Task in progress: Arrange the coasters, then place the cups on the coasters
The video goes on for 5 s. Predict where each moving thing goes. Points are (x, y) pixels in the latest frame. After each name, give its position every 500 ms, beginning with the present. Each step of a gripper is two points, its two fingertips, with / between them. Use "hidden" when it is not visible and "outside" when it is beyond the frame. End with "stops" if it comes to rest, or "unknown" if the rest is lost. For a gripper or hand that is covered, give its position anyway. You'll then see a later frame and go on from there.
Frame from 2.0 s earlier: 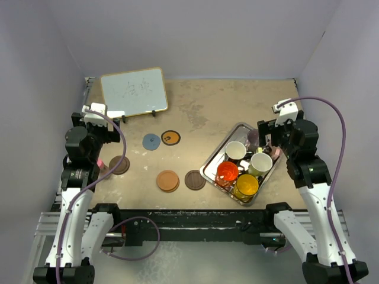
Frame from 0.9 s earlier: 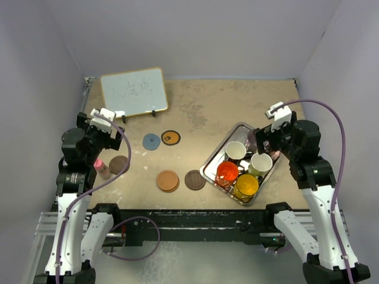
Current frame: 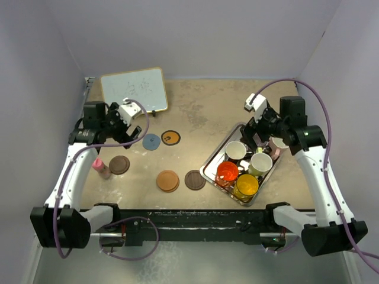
light wooden coaster: (167, 180) (167, 180) (167, 180) (168, 180) (170, 169) (172, 156) (172, 156) (170, 156) (172, 157) (172, 157) (175, 156)
light wooden coaster: (169, 182) (169, 182) (169, 182) (169, 182) (171, 170) (172, 157) (172, 157) (171, 157) (172, 158) (172, 158) (176, 158)
robot's left gripper: (124, 122)/(139, 138) (167, 154)/(168, 174) (173, 163)/(170, 180) (176, 167)/(174, 175) (174, 156)/(174, 159) (169, 137)/(171, 148) (183, 147)/(182, 163) (178, 149)/(177, 165) (172, 149)/(172, 165) (165, 152)/(165, 168) (164, 154)/(165, 167)

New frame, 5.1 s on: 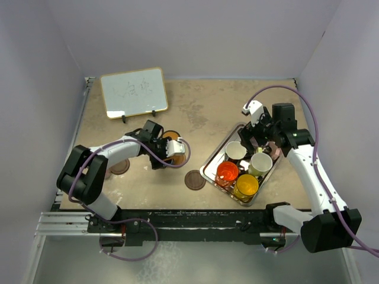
light wooden coaster: (176, 156) (176, 156) (176, 155) (174, 154) (173, 154) (168, 155) (155, 159) (149, 163) stops
light wooden coaster: (176, 158) (178, 159) (178, 159) (178, 159) (178, 159) (178, 159) (174, 161) (169, 165) stops
robot's left gripper: (165, 154)/(166, 167) (164, 158)/(165, 166) (158, 164)/(158, 173) (176, 135)/(179, 152) (183, 141)/(186, 156) (179, 147)/(181, 158) (165, 152)/(167, 162) (160, 155)/(164, 167) (171, 148)/(174, 161) (173, 142)/(177, 156) (174, 142)/(178, 156)

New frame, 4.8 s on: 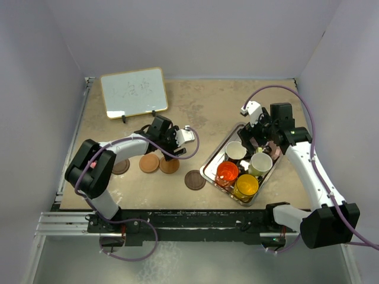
dark wooden coaster: (195, 180) (195, 180) (195, 180) (195, 180) (195, 180) (195, 180) (193, 181) (181, 183) hidden (140, 192) (138, 192)
robot's left gripper: (174, 142)/(178, 156) (174, 142)/(178, 156) (172, 143)/(175, 158) (176, 143)/(177, 158) (176, 144)/(178, 159) (190, 153)/(189, 169) (197, 163)/(194, 178) (181, 170)/(175, 186) (159, 178)/(153, 193) (137, 177)/(133, 194) (125, 176)/(123, 191)

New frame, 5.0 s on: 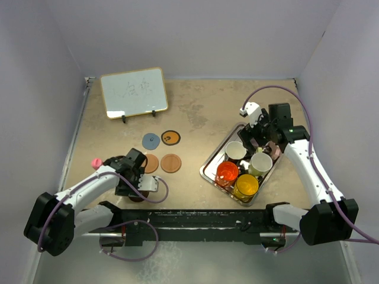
dark wooden coaster: (138, 192) (138, 192) (138, 192) (138, 192) (138, 192) (138, 192) (138, 192) (138, 192) (138, 192) (127, 181) (121, 169)
dark wooden coaster: (119, 165) (119, 165) (119, 165) (123, 157) (128, 146) (130, 143) (130, 143) (130, 143) (130, 143) (130, 143) hidden
robot's left gripper: (125, 176)/(123, 191) (124, 157)/(125, 172) (120, 149)/(123, 162) (122, 139)/(126, 151) (125, 127)/(130, 138) (126, 125)/(132, 136) (129, 129)/(135, 141) (139, 169)/(139, 183) (138, 173)/(138, 187) (123, 162)/(125, 175) (122, 146)/(126, 158)

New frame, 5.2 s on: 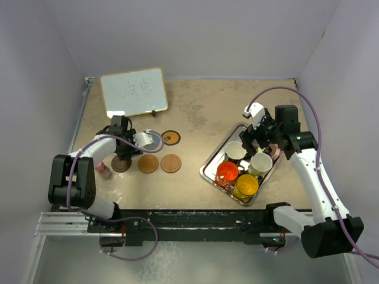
robot's left gripper: (124, 145)/(128, 157) (127, 148)/(130, 160) (130, 149)/(134, 160) (132, 152)/(136, 164) (124, 146)/(128, 158) (123, 153)/(127, 165) (125, 152)/(129, 164) (126, 152)/(130, 164) (132, 156)/(136, 167) (118, 148)/(126, 158) (111, 158)/(120, 164)

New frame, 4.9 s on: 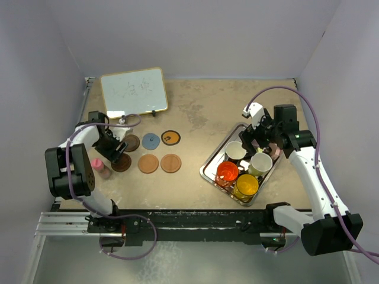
black mug with white interior: (235, 153) (235, 153) (235, 153) (235, 153) (235, 153) (235, 153) (235, 153) (235, 153) (235, 153) (235, 149) (232, 134)
robot's left gripper: (110, 155)/(119, 162) (113, 159)/(121, 165) (115, 160)/(123, 165) (117, 160)/(125, 165) (113, 146)/(123, 153) (113, 121)/(129, 130) (117, 116)/(132, 122) (124, 117)/(139, 125) (126, 118)/(140, 126) (129, 120)/(143, 128) (129, 114)/(144, 123)
robot's right gripper: (243, 145)/(257, 130) (243, 145)/(257, 129) (243, 145)/(258, 129) (243, 145)/(258, 129) (243, 145)/(258, 129) (245, 140)/(260, 125) (241, 140)/(253, 129) (241, 144)/(248, 139) (240, 147)/(245, 143) (241, 147)/(242, 146) (238, 129)/(239, 129)

